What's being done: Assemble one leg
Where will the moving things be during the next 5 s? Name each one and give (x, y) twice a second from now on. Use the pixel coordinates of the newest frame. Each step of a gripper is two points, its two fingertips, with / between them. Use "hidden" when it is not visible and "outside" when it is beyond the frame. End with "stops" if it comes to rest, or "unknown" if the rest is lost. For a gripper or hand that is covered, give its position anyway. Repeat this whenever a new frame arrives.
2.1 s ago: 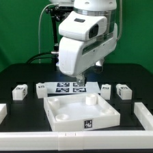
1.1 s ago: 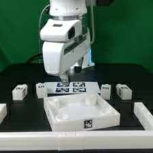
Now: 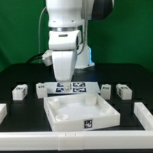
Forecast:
white square tabletop: (80, 112) (80, 112) (80, 112) (79, 112) (76, 113) (81, 114) (86, 114) (103, 117) (111, 120) stops
gripper: (68, 90)/(70, 81) (72, 95)/(70, 86) (72, 104)/(70, 94) (72, 102)/(71, 97) (71, 99)/(71, 99) (71, 99)/(71, 99) (82, 100)/(82, 99) (98, 103)/(97, 103) (105, 107)/(105, 106) (106, 110)/(104, 103) (106, 112)/(103, 101)

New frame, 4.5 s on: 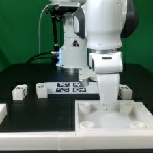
gripper: (106, 110)/(104, 103) (106, 112)/(103, 101) (107, 108)/(104, 98) (108, 95)/(107, 87) (103, 95)/(110, 87) (99, 91)/(119, 86) (113, 88)/(134, 85) (116, 87)/(137, 84) (115, 87)/(135, 84) (116, 87)/(136, 83) (117, 93)/(137, 89)

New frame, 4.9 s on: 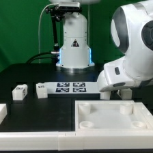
white table leg with tags: (124, 92) (124, 92) (125, 92) (123, 81) (124, 76) (123, 75) (116, 71) (115, 70) (124, 76) (132, 80) (136, 85)
gripper: (117, 92)/(137, 88) (117, 94)/(136, 91) (122, 94)/(131, 92) (120, 83)/(129, 81) (119, 73)/(129, 71) (120, 76)/(129, 74) (112, 68)/(122, 67) (108, 65)/(119, 64) (118, 69)/(130, 68) (128, 74)/(140, 73) (125, 77)/(137, 76)

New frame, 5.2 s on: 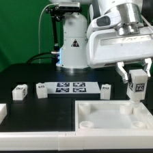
white table leg with tags: (137, 87) (140, 93) (141, 96) (141, 99) (140, 105) (138, 110) stops
gripper: (131, 81)/(143, 80) (134, 89)/(146, 87) (136, 89)/(148, 87) (136, 93)/(149, 91) (132, 99)/(145, 97) (132, 103)/(145, 101) (131, 106)/(144, 104) (123, 107)/(151, 103) (124, 105)/(152, 100) (122, 105)/(151, 99) (124, 105)/(152, 98)

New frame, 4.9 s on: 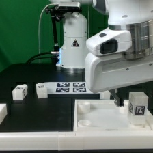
white table leg with tags: (138, 111) (137, 110) (137, 111) (138, 111) (140, 112) (141, 112) (141, 112) (141, 112) (141, 112) stops
gripper: (123, 105)/(152, 98) (131, 105)/(144, 102) (131, 104)/(144, 102) (132, 103)/(144, 105) (136, 102)/(145, 107) (132, 101)/outside (129, 105)/outside (132, 107)/outside (134, 106)/(148, 104) (134, 104)/(148, 106) (139, 106)/(148, 110)

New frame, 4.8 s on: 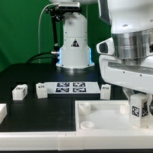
gripper: (136, 106)/(147, 109) (136, 104)/(152, 111) (132, 104)/outside (126, 109)/outside (130, 109)/(150, 104) (134, 108)/(146, 105) (131, 106)/(144, 107) (136, 104)/(144, 108) (134, 103)/(148, 111) (128, 104)/outside (127, 107)/outside

